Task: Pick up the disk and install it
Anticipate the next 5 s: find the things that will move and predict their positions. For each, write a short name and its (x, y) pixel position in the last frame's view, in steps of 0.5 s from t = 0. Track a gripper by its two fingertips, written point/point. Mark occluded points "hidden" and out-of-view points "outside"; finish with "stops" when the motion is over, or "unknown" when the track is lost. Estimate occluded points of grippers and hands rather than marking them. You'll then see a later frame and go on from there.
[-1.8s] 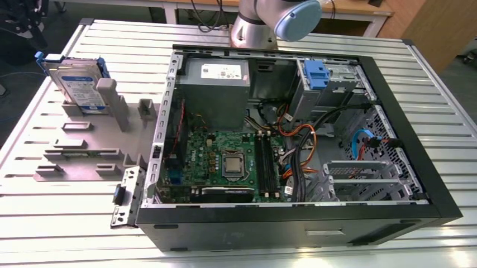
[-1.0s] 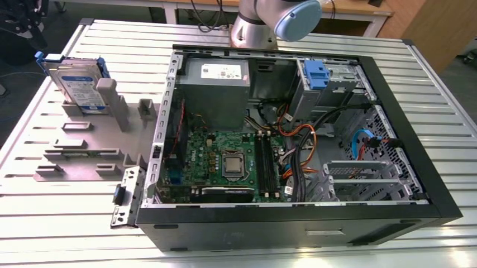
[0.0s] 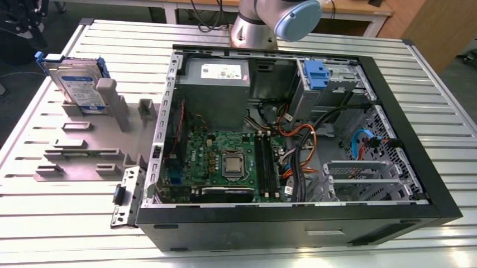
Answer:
gripper: (43, 48)/(43, 49) (44, 50)/(44, 50) (46, 50)/(45, 51) (53, 47)/(43, 55) (58, 47)/(42, 60) (60, 47)/(42, 65) (60, 49)/(42, 68) (60, 53)/(43, 72) (62, 56)/(47, 75) (63, 61)/(51, 78) (63, 66)/(55, 79)

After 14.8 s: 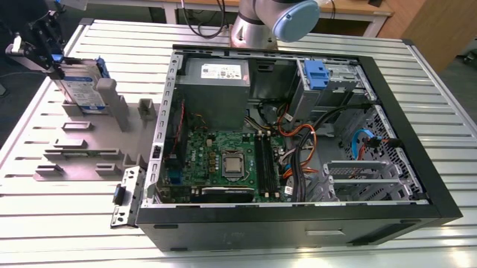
gripper: (65, 71)/(60, 80) (65, 71)/(60, 80) (65, 71)/(60, 80) (65, 70)/(59, 79) (64, 70)/(59, 79) (63, 69)/(58, 77) (62, 67)/(56, 76) (61, 65)/(55, 74) stops

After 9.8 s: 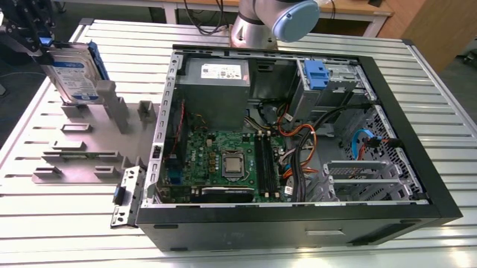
hard disk in blue caddy: (75, 71) (74, 69) (74, 68) (73, 66) (73, 65) (73, 65) (72, 64) stops
gripper: (55, 57)/(49, 65) (53, 53)/(47, 62) (53, 53)/(46, 62) (52, 51)/(45, 60) (51, 50)/(44, 58) (50, 48)/(43, 57) (50, 48)/(43, 56) (49, 47)/(43, 56) stops

